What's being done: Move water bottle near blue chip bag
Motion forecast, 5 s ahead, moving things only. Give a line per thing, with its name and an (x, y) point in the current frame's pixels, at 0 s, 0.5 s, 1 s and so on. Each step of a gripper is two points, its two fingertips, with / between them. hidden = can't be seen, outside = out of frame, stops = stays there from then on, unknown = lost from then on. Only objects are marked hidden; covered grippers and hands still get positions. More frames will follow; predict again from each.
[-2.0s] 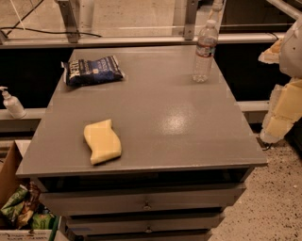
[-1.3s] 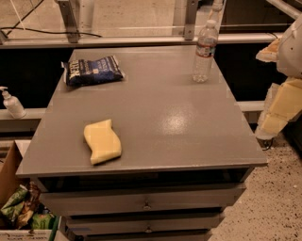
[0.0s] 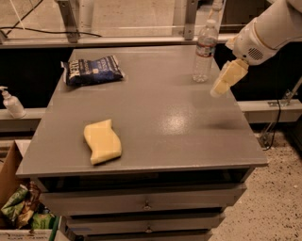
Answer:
clear plastic water bottle: (205, 53) (205, 53) (205, 53) (205, 53) (205, 53) (203, 52) (196, 51) (177, 47) (155, 48) (138, 49) (130, 53)
robot gripper with yellow fingers: (214, 94)/(226, 45) (211, 86)/(228, 43) (207, 80)/(226, 45) (200, 75)/(218, 44) (196, 70)/(209, 42) (191, 64)/(201, 43) (188, 58)/(193, 46) (169, 55)/(174, 43) (148, 57)/(152, 44) (131, 59)/(136, 45) (123, 62)/(128, 49)

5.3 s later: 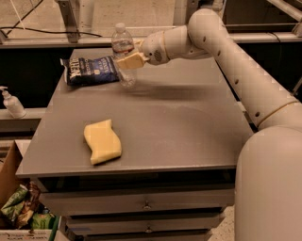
clear plastic water bottle: (124, 56) (124, 58) (126, 58) (127, 58) (128, 58) (137, 59) (143, 61) (144, 63) (142, 64) (134, 66) (126, 67)
robot gripper with yellow fingers: (118, 64)/(123, 51) (117, 66)/(123, 52) (118, 66)/(124, 53) (120, 66)/(125, 53) (121, 66)/(126, 53) (129, 73)/(136, 53) (138, 84)/(147, 49) (142, 86)/(149, 49) (140, 87)/(147, 49) (136, 86)/(143, 49) (133, 86)/(139, 48)

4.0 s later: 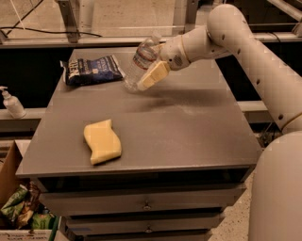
clear plastic water bottle: (142, 64) (134, 66) (126, 67) (123, 68) (133, 68) (133, 70) (134, 72) (129, 71) (122, 76) (110, 91) (100, 109)
robot gripper with yellow fingers: (140, 87)/(147, 49) (136, 86)/(143, 49) (133, 86)/(139, 48) (133, 86)/(139, 48) (143, 88)/(150, 49) (149, 92)/(150, 50) (152, 95)/(149, 51) (150, 93)/(144, 48) (150, 91)/(145, 48) (152, 88)/(150, 49) (159, 87)/(156, 47)

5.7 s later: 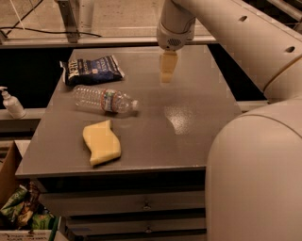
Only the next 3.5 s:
clear plastic water bottle: (105, 100) (110, 92) (108, 94) (105, 98) (106, 98) (108, 95) (110, 91) (107, 94)
robot gripper with yellow fingers: (165, 86)/(161, 46) (167, 89)/(164, 46) (170, 92)/(167, 49) (175, 92)/(173, 53) (182, 96)/(178, 56) (184, 106)/(177, 62) (178, 123)/(168, 70) (189, 119)/(178, 65)

